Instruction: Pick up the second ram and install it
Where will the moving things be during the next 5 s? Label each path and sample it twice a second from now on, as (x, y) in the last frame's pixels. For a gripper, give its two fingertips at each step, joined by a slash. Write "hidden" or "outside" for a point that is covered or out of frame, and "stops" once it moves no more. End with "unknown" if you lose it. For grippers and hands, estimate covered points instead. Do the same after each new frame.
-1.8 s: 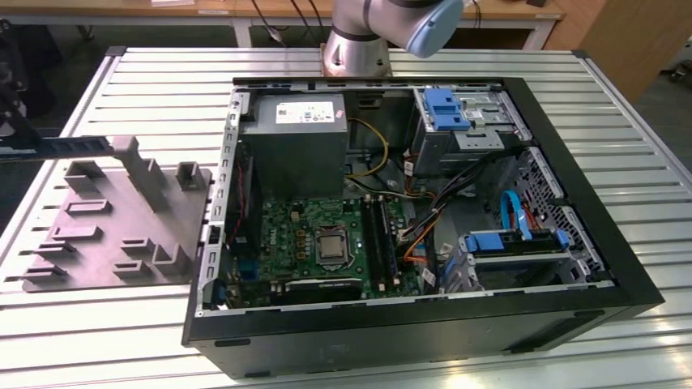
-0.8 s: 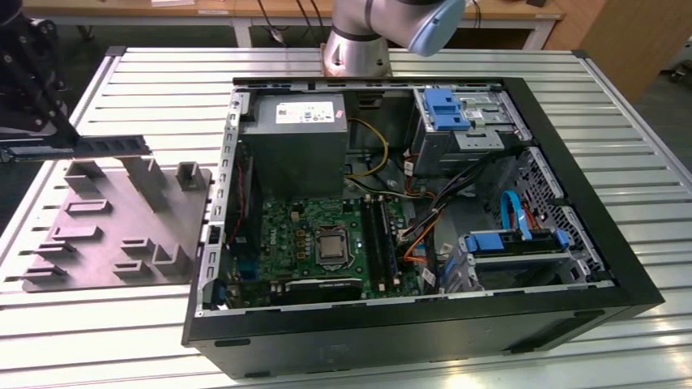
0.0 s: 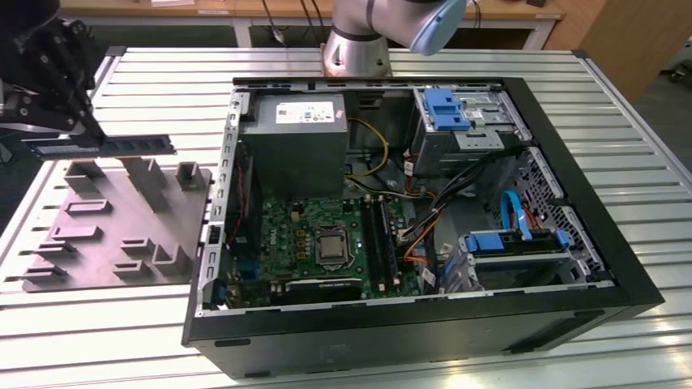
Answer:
blue RAM stick: (99, 147) (115, 146) (131, 146) (147, 146) (162, 145) (176, 145) (191, 144) (207, 144) (225, 143) (240, 143) (258, 143)
gripper: (97, 160)/(96, 161) (112, 159)/(112, 161) (128, 158)/(128, 160) (143, 157)/(143, 159) (157, 157)/(156, 158) (170, 156)/(170, 157) (185, 155)/(185, 156) (202, 154)/(202, 156) (219, 153)/(218, 155) (236, 152)/(236, 154) (253, 152)/(253, 153)

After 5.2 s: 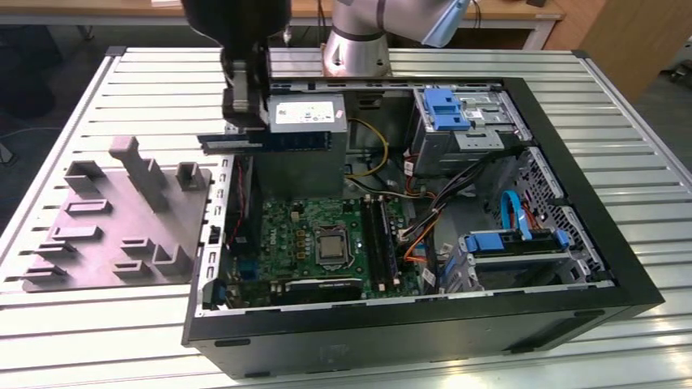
blue RAM stick: (265, 143) (281, 142) (297, 142) (309, 142) (321, 142) (333, 142) (345, 143) (350, 146) (354, 149) (358, 153) (361, 156)
gripper: (260, 151)/(260, 152) (278, 150)/(278, 152) (293, 150)/(293, 151) (306, 149)/(306, 150) (319, 149)/(319, 150) (331, 148)/(331, 149) (343, 148)/(343, 149) (353, 149)/(353, 151) (357, 154)/(357, 155) (358, 159)/(358, 160) (358, 161)/(358, 162)

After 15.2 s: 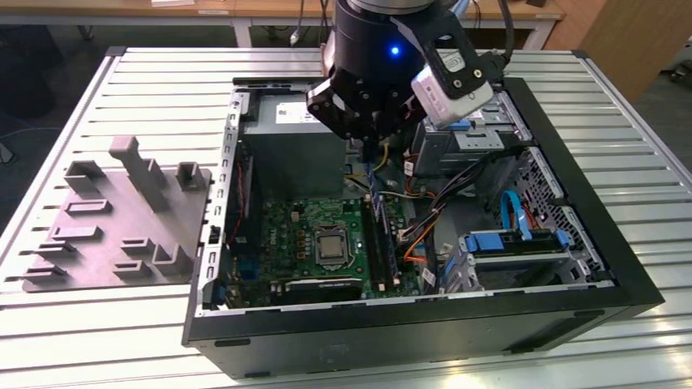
blue RAM stick: (371, 169) (371, 169) (371, 171) (372, 174) (372, 179) (372, 183) (372, 188) (372, 192) (371, 197) (371, 201) (370, 206)
gripper: (370, 166)/(368, 166) (371, 166)/(369, 166) (372, 166)/(371, 166) (374, 169)/(372, 169) (373, 172)/(372, 172) (373, 175)/(372, 175) (373, 182)/(371, 182) (372, 186)/(371, 186) (371, 191)/(370, 191) (371, 195)/(370, 195) (371, 199)/(369, 199)

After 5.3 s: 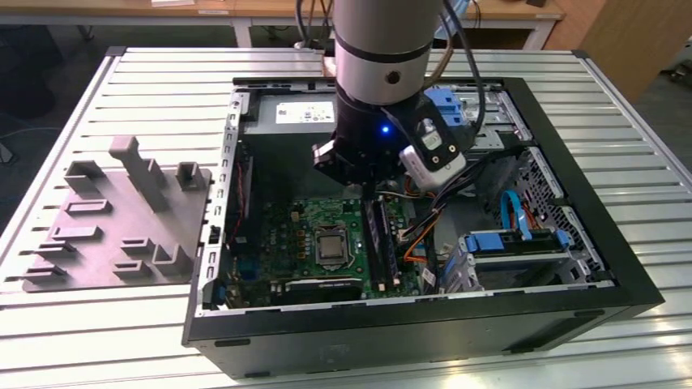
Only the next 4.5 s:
blue RAM stick: (370, 209) (370, 212) (371, 216) (371, 220) (372, 224) (372, 227) (373, 230) (376, 234) stops
gripper: (370, 202)/(369, 202) (370, 205)/(369, 205) (370, 209)/(368, 209) (370, 213)/(368, 213) (371, 216)/(370, 216) (373, 219)/(371, 219) (373, 221)/(372, 222) (375, 226)/(374, 226) stops

